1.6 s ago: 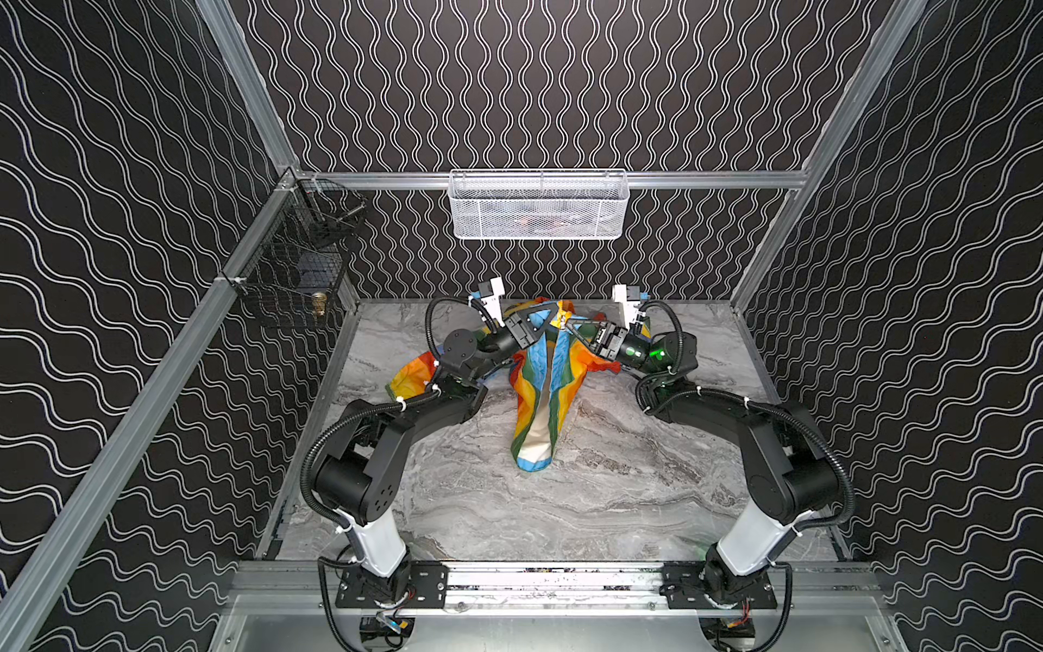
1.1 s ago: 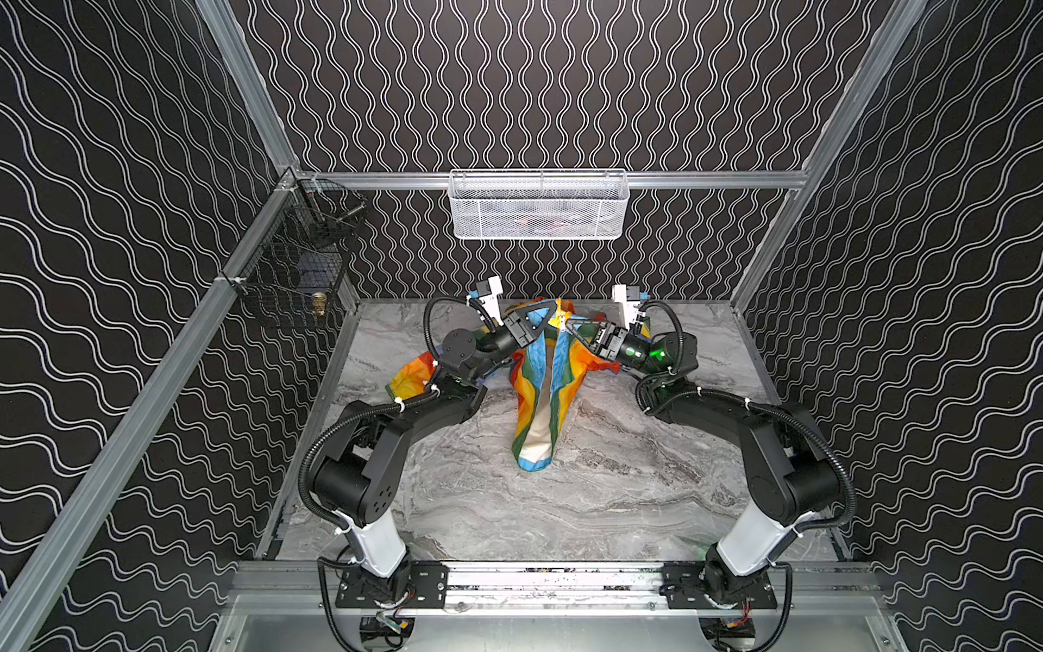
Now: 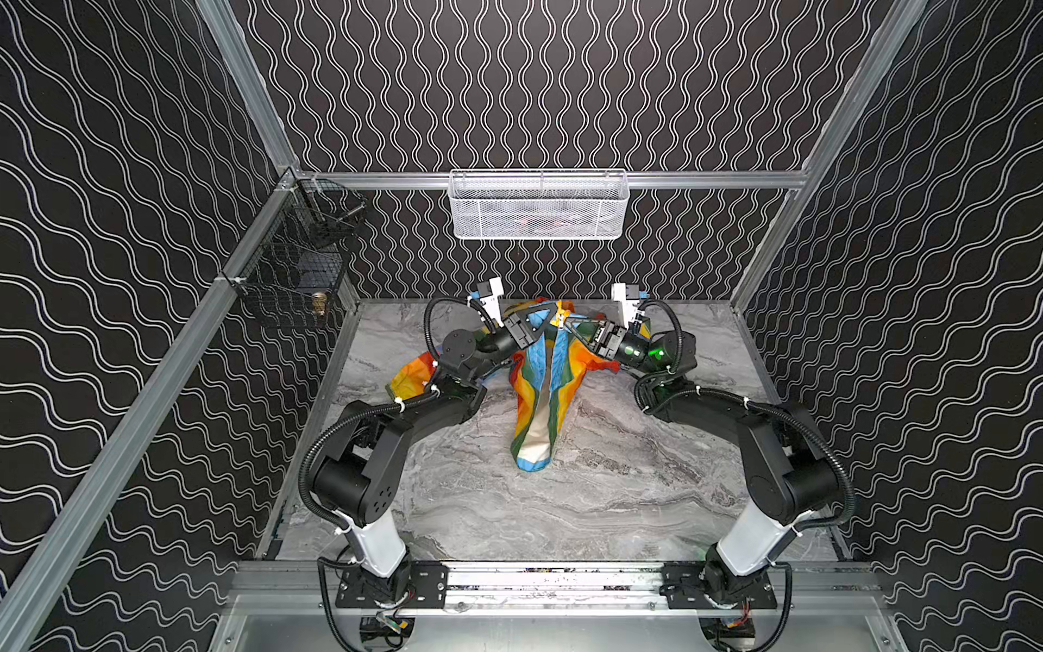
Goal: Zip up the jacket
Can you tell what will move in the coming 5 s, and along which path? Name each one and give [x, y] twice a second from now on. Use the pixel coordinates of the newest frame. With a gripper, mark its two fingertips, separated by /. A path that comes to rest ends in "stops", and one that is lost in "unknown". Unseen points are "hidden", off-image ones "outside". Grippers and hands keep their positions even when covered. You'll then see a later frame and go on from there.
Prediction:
robot's left gripper: [555, 306]/[555, 306] [554, 309]/[555, 309] [556, 312]/[556, 312] [557, 316]/[557, 316] [556, 320]/[556, 320] [558, 323]/[559, 323] [562, 333]/[563, 333] [561, 345]/[561, 345] [563, 360]/[563, 360] [560, 366]/[560, 365] [556, 371]/[556, 371]
robot's right gripper: [566, 321]/[565, 321] [566, 320]/[566, 320] [568, 322]/[568, 322] [570, 323]/[570, 323] [570, 321]/[570, 322] [571, 324]/[571, 324] [573, 334]/[573, 334] [572, 344]/[572, 345] [570, 359]/[570, 359] [565, 364]/[566, 364] [562, 368]/[562, 368]

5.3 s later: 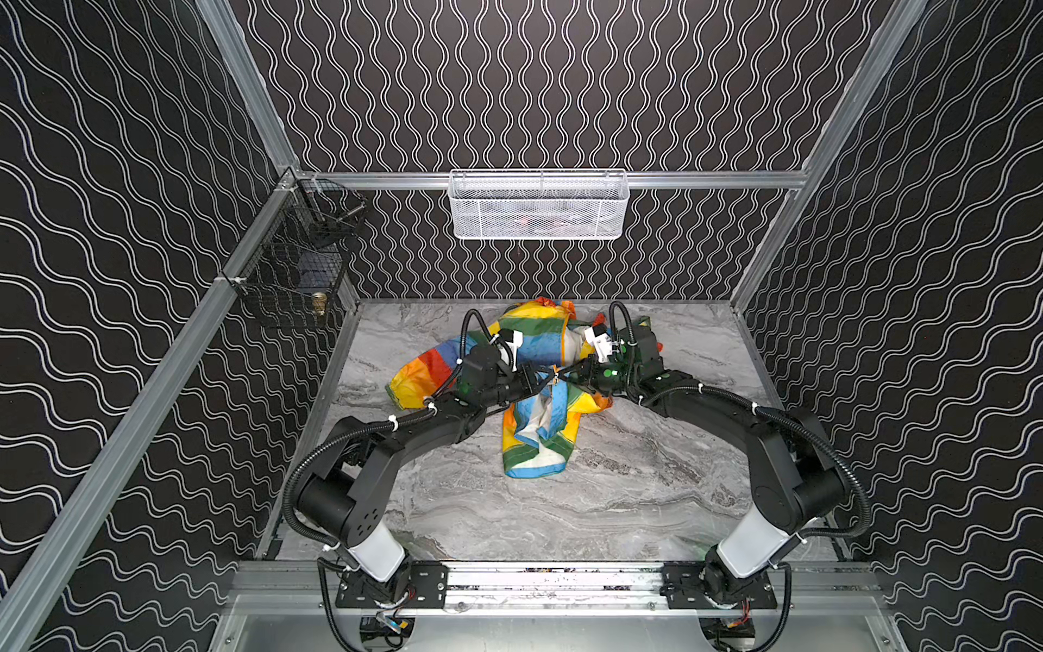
robot's left gripper: [555, 375]/[555, 375] [555, 382]/[556, 382] [554, 396]/[555, 396] [556, 409]/[557, 409] stops
robot's right gripper: [560, 373]/[561, 373] [561, 380]/[561, 380] [560, 393]/[561, 394] [568, 388]/[571, 390] [579, 375]/[590, 380] [558, 393]/[576, 392] [546, 417]/[566, 411] [548, 423]/[564, 417] [553, 422]/[566, 417] stops

